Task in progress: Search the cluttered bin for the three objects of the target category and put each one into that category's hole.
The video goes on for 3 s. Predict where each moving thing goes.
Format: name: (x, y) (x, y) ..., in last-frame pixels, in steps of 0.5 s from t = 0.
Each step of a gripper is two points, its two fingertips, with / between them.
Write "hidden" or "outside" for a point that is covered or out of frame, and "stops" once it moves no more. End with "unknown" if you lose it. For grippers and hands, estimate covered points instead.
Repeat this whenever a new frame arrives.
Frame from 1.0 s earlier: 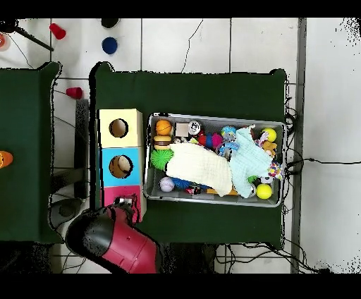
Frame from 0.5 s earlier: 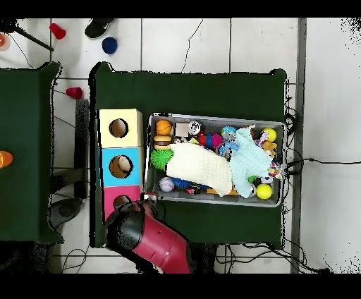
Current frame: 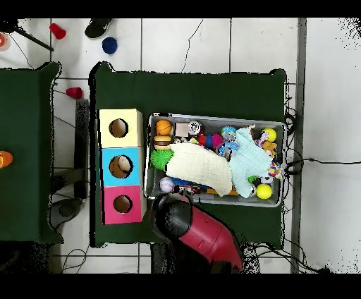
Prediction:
robot gripper: (173, 189)/(186, 190) (196, 181)/(209, 181) (215, 168)/(228, 165) (232, 156)/(244, 153) (237, 151)/(249, 147) (245, 144)/(257, 140) (254, 140)/(266, 136)

